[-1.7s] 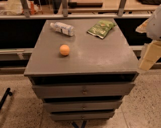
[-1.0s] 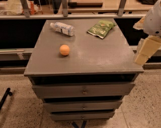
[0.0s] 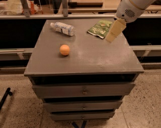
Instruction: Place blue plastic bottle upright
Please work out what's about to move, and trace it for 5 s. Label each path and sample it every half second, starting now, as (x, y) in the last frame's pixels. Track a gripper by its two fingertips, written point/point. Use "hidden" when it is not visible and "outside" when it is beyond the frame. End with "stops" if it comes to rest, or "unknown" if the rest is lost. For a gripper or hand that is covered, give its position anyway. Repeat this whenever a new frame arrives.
robot gripper with yellow fingers: (108, 42)/(114, 17) (99, 39)/(106, 17) (89, 35)/(98, 16) (85, 33)/(93, 14) (83, 33)/(91, 14) (79, 34)/(87, 15) (70, 35)/(77, 17) (62, 35)/(70, 18) (57, 33)/(64, 17) (52, 31)/(58, 16) (51, 31)/(56, 16)

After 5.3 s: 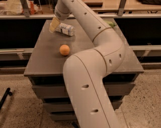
clear plastic bottle with blue label: (63, 29) (63, 29) (61, 30) (59, 30) (59, 24) (67, 12) (75, 0) (77, 3) (73, 8) hidden hidden
robot gripper with yellow fingers: (51, 32)/(56, 17) (53, 34)/(57, 20) (54, 36)/(58, 24) (55, 35)/(58, 25) (56, 31)/(59, 21) outside outside outside (65, 10)/(68, 6) outside outside

